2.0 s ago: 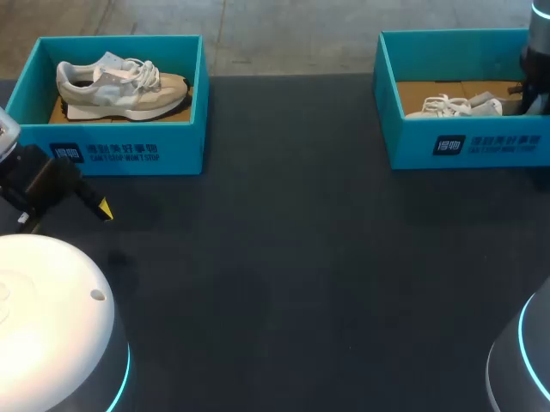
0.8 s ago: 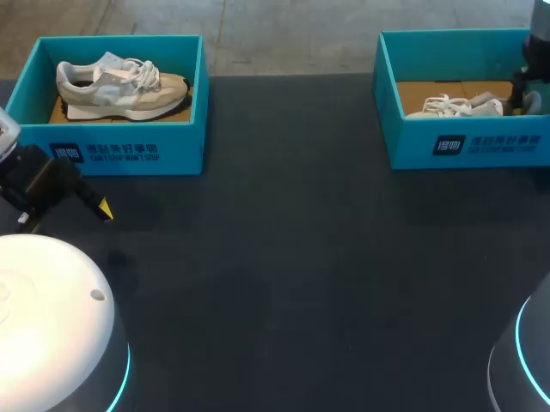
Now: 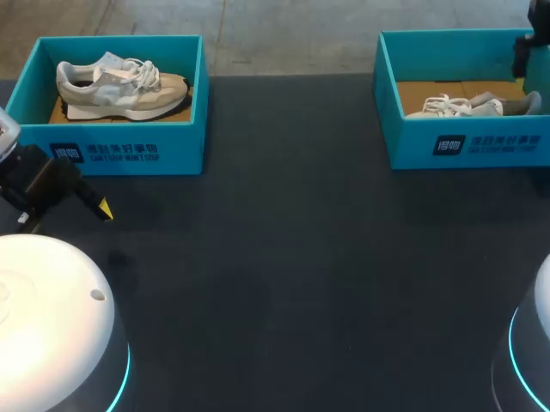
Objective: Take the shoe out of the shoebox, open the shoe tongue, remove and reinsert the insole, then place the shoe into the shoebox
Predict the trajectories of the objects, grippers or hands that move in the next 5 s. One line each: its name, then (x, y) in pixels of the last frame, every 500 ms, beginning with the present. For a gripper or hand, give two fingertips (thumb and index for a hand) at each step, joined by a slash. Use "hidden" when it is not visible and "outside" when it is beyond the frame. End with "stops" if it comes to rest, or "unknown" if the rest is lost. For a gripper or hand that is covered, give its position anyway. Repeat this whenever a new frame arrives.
robot's left gripper: (107, 221)/(84, 261) (107, 221)/(84, 261) (107, 221)/(84, 261) (107, 221)/(84, 261) (99, 212)/(75, 252) (73, 163)/(36, 198) (55, 110)/(15, 138) (58, 93)/(17, 118) (45, 68)/(5, 88) (54, 63)/(14, 75) (62, 56)/(23, 63)
robot's right gripper: (522, 86)/outside (518, 64)/outside (502, 61)/outside (504, 55)/outside stops

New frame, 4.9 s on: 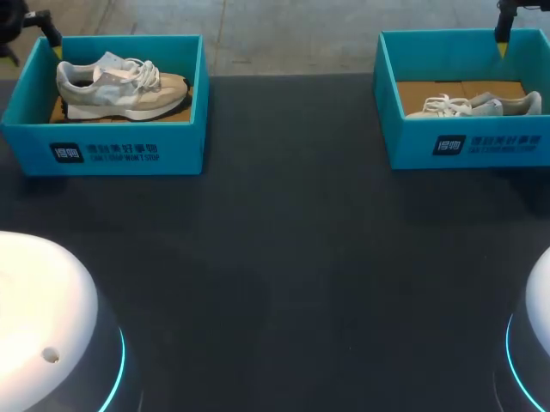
beige and white sneaker: (123, 88) (123, 88) (123, 88) (123, 88) (123, 88) (123, 88) (123, 88) (124, 88) (120, 74) (113, 55) (107, 36)
robot's left gripper: (58, 55)/(19, 63) (72, 62)/(33, 65) (79, 67)/(41, 69) (84, 76)/(47, 76) (83, 85)/(49, 84) (84, 90)/(51, 91) (82, 92)/(54, 92) (73, 93)/(58, 94) (70, 91)/(63, 91) (61, 73)/(54, 74) (51, 52)/(44, 54)

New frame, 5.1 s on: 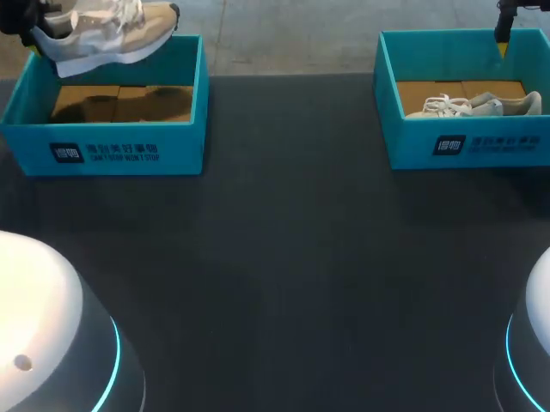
beige and white sneaker: (106, 33) (111, 50) (117, 68) (122, 85) (160, 136) (198, 188) (236, 240) (260, 253) (282, 260) (290, 272) (294, 276)
robot's left gripper: (47, 50)/(39, 51) (21, 36)/(13, 38) (15, 51)/(6, 53) (51, 117)/(41, 119) (87, 185)/(76, 186) (110, 216)/(100, 216) (146, 238)/(136, 238) (173, 247)/(164, 247) (196, 257)/(187, 256) (205, 269)/(196, 268) (211, 273)/(202, 272)

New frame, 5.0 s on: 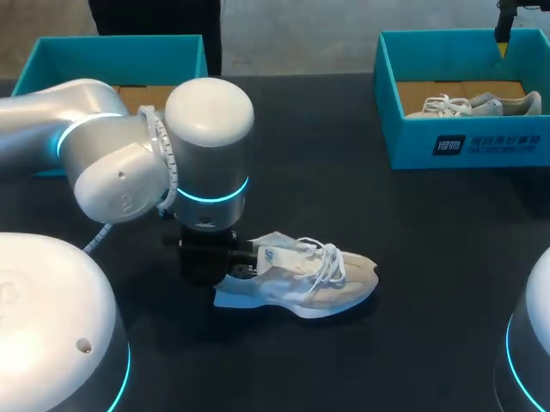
hand on the left: outside outside outside outside outside outside outside (143, 10)/(137, 22) (138, 19)/(134, 32) (95, 31)/(84, 41) (15, 74)/(7, 82)
hand on the right: outside outside outside outside outside outside outside (158, 9)/(165, 20) (152, 14)/(153, 28) (146, 26)/(153, 39) (98, 27)/(106, 33)
robot's left gripper: (211, 273)/(202, 272) (216, 274)/(207, 273) (220, 273)/(206, 272) (240, 269)/(194, 267) (235, 248)/(185, 251) (209, 221)/(158, 242) (176, 201)/(132, 237) (163, 204)/(127, 245) (164, 200)/(128, 240) (150, 204)/(123, 242) (156, 218)/(137, 250)

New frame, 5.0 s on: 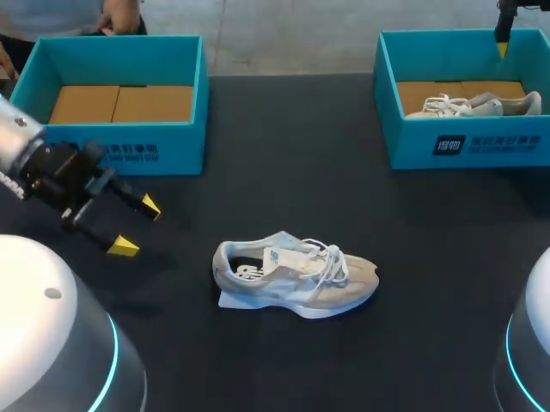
hand on the left: (15, 74)/(7, 82) (17, 74)/(5, 88) (18, 74)/(3, 93) (18, 74)/(3, 94) (15, 74)/(2, 94) (19, 71)/(3, 97) (22, 69)/(3, 99) (25, 66)/(4, 101) stops
hand on the right: (98, 27)/(106, 33) (88, 30)/(102, 38) (79, 33)/(98, 42) (84, 34)/(101, 43) (108, 36)/(121, 46) (153, 41)/(166, 51) (198, 45)/(210, 55) (243, 50)/(254, 59) (212, 57)/(217, 65) (199, 58)/(206, 68) (107, 17)/(118, 24)
robot's left gripper: (156, 218)/(137, 250) (163, 229)/(146, 264) (165, 229)/(146, 262) (168, 227)/(155, 262) (184, 236)/(176, 271) (192, 243)/(183, 279) (199, 247)/(190, 283) (213, 250)/(205, 287) (218, 250)/(211, 287) (225, 254)/(218, 291) (229, 253)/(224, 290)

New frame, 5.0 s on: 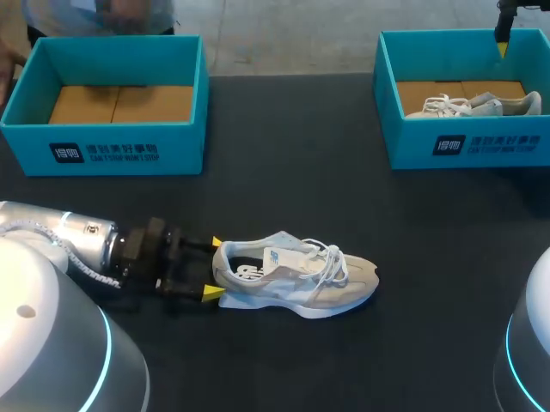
hand on the left: (27, 64)/(4, 100) (15, 69)/(2, 82) outside (24, 63)/(4, 100) (25, 65)/(4, 100) (25, 66)/(4, 99) (22, 65)/(2, 91) (10, 67)/(1, 79) outside (24, 65)/(5, 95) (25, 65)/(5, 99)
hand on the right: (107, 17)/(118, 24) (57, 7)/(66, 13) (56, 5)/(68, 8) (120, 10)/(125, 21) (181, 144)/(214, 172) (262, 92)/(294, 106) (168, 29)/(179, 36) (87, 33)/(100, 45) (134, 36)/(146, 48) (181, 50)/(192, 60) (214, 73)/(223, 75)
robot's left gripper: (229, 253)/(224, 290) (235, 255)/(230, 291) (242, 259)/(236, 295) (249, 260)/(244, 296) (254, 261)/(249, 297) stops
robot's right gripper: (504, 56)/outside (504, 56)/outside (504, 56)/outside (504, 56)/outside (504, 56)/outside (504, 56)/outside (504, 55)/outside (500, 38)/(548, 36) (473, 37)/(524, 34) (451, 48)/(503, 49) (451, 47)/(503, 49)

